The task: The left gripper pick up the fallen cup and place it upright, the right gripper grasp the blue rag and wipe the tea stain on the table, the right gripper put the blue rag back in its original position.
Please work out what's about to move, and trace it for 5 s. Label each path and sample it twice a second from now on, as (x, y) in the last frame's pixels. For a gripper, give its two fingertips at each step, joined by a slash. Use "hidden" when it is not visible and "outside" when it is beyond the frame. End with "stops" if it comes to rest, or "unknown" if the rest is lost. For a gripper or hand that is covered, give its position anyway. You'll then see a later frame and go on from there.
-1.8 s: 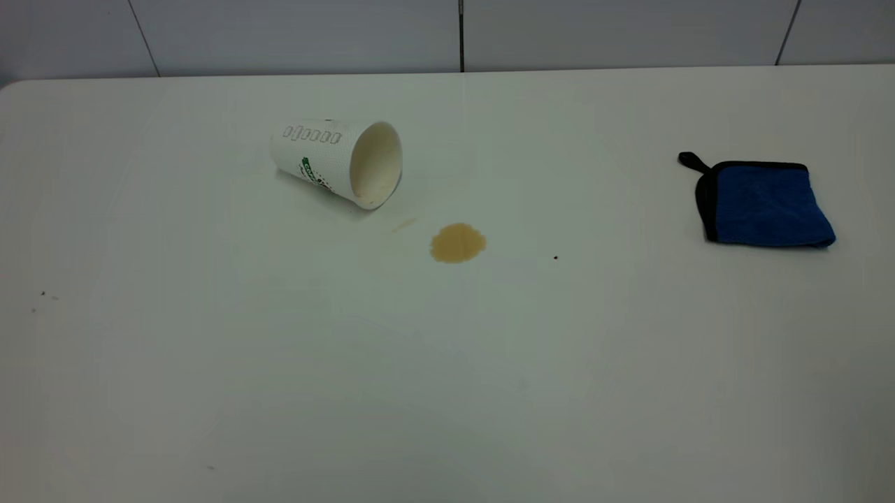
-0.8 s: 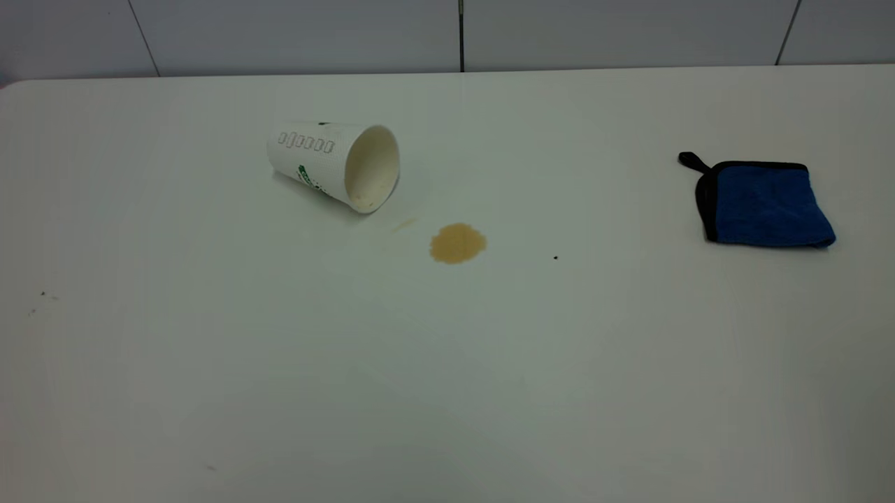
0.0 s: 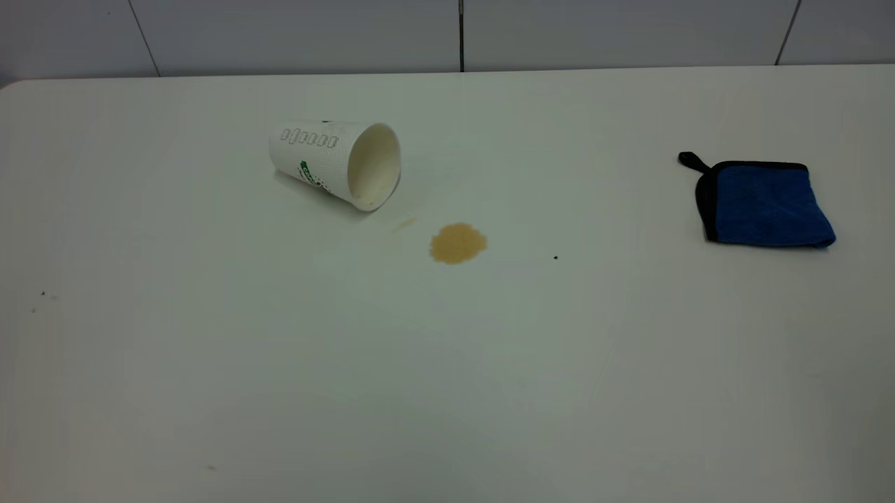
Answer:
white paper cup: (338, 163) (338, 163) (338, 163) (338, 163) (338, 163) (338, 163) (330, 115) (317, 117) (307, 137) (307, 162) (306, 165)
robot's left gripper: outside outside (127, 52)/(192, 72) (328, 70)/(379, 100) (335, 93)/(381, 126) (322, 117)/(363, 151) (300, 86)/(301, 87) (270, 87)/(270, 87) (271, 123)/(271, 123) (274, 147)/(278, 147) (255, 126)/(290, 129)

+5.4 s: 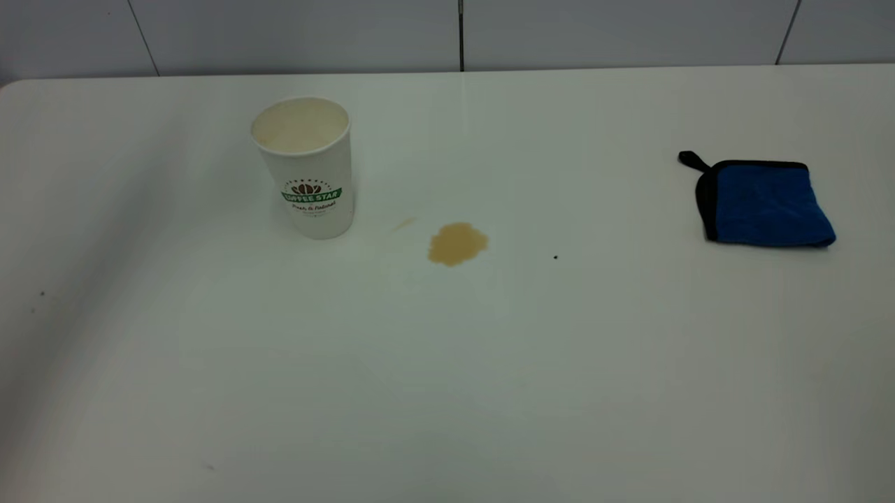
robot's right gripper: outside outside outside outside outside outside outside outside outside (786, 172)/(848, 162) (738, 186)/(788, 173)

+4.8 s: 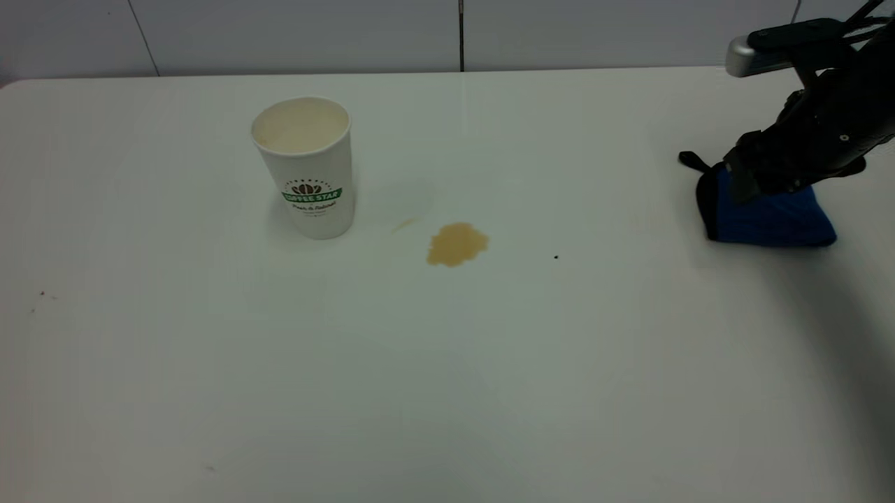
blue rag with black trim: (762, 204) (762, 204) (757, 203) (576, 200) (451, 253) (446, 283) (563, 206) (688, 193) (738, 209) stops
robot's right gripper: (736, 190)/(787, 177) (739, 210)/(787, 198) (748, 207)/(751, 206) (563, 194)/(565, 193) (442, 248)/(444, 247) (426, 298)/(428, 296) (534, 201)/(536, 199) (704, 198)/(707, 198) (745, 204)/(771, 202) outside outside

